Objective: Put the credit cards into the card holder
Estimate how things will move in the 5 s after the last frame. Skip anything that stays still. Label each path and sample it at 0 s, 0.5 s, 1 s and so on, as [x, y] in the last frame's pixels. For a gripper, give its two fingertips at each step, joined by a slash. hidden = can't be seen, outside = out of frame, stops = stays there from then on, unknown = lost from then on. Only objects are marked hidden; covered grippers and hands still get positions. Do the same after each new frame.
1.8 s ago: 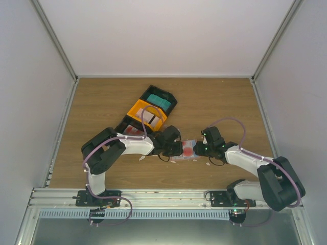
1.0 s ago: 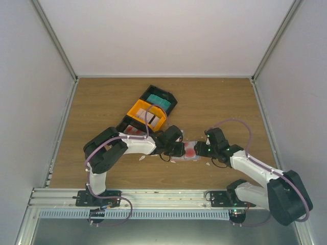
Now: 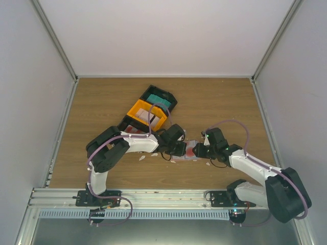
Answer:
red and white credit card: [191, 149] [188, 149] [186, 149] [179, 149] [175, 150] stops
robot's left gripper: [185, 153]/[185, 153] [184, 152]/[185, 153] [176, 144]/[179, 145] [160, 135]/[166, 135] [147, 128]/[155, 126] [134, 132]/[141, 131] [133, 132]/[140, 132] [135, 134]/[141, 133] [137, 132]/[140, 132] [138, 134]/[141, 134] [140, 137]/[144, 136]
robot's right gripper: [193, 150]/[198, 151] [188, 150]/[192, 150] [185, 149]/[190, 150] [174, 148]/[180, 149] [170, 138]/[176, 139] [155, 131]/[163, 128] [152, 134]/[160, 131] [150, 137]/[156, 133] stops

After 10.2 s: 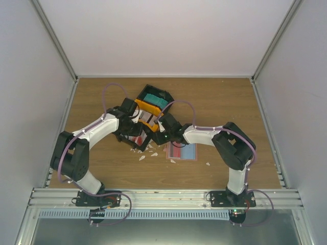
red and white credit card: [136, 136] [133, 129] [133, 125] [133, 122] [133, 119] [134, 121] [133, 124] [127, 129] [120, 129] [131, 124] [164, 132]
robot's left gripper: [140, 133]/[141, 133] [131, 126]/[132, 126] [132, 116]/[133, 116] [126, 119]/[129, 116] [123, 120]/[125, 119] [126, 124]/[128, 122] [128, 126]/[128, 125] [124, 130]/[124, 130] [116, 130]/[117, 130] [126, 125]/[126, 125] [160, 132]/[161, 132]
robot's right gripper: [153, 138]/[160, 135] [143, 133]/[152, 130] [136, 124]/[140, 122] [134, 120]/[134, 120] [135, 120]/[135, 120] [135, 122]/[136, 122] [136, 125]/[137, 125] [134, 127]/[136, 128] [132, 126]/[137, 127] [147, 123]/[155, 122] [170, 128]/[178, 127]

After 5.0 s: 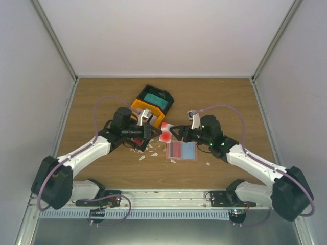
red and white credit card: [166, 133] [174, 140] [179, 144] [180, 142] [181, 139] [180, 138] [179, 138] [181, 142] [186, 148] [184, 149] [182, 150]
robot's left gripper: [162, 133]/[162, 133] [173, 143]/[173, 143] [176, 144]/[176, 144] [178, 140]/[178, 140] [177, 140]/[177, 140] [176, 136]/[176, 136] [174, 138]/[174, 138] [168, 143]/[172, 141] [169, 150]/[173, 149] [173, 147]/[176, 147] [173, 149]/[177, 150]
robot's right gripper: [170, 129]/[179, 128] [190, 140]/[199, 141] [187, 142]/[197, 143] [185, 141]/[188, 141] [185, 140]/[187, 140] [184, 138]/[186, 138] [183, 138]/[183, 138] [183, 138]/[183, 138] [189, 148]/[190, 148] [188, 148]/[188, 148] [186, 150]/[187, 150]

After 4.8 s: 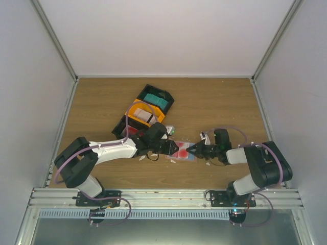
red and white credit card: [183, 150] [180, 150] [177, 150] stops
robot's left gripper: [174, 148]/[178, 149] [166, 150]/[170, 151] [165, 151]/[169, 152] [165, 152]/[167, 152] [166, 152]/[168, 152] [164, 133]/[175, 135] [150, 103]/[161, 103] [147, 112]/[153, 112] [147, 115]/[151, 115] [148, 116]/[151, 117] [152, 114]/[154, 114]
robot's right gripper: [187, 150]/[187, 150] [184, 150]/[185, 150] [181, 149]/[181, 149] [177, 149]/[177, 149] [179, 145]/[183, 147] [189, 135]/[196, 137] [181, 117]/[189, 118] [165, 116]/[173, 117] [157, 121]/[163, 121] stops

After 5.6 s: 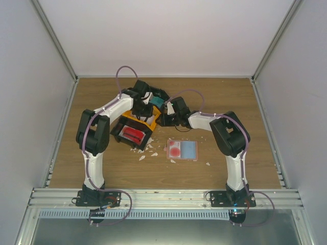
robot's left gripper: [147, 115]/[152, 115] [145, 116]/[152, 117] [147, 115]/[150, 115] [151, 116]/[153, 116] [152, 119]/[155, 119] [150, 119]/[156, 119] [153, 120]/[156, 120] stops

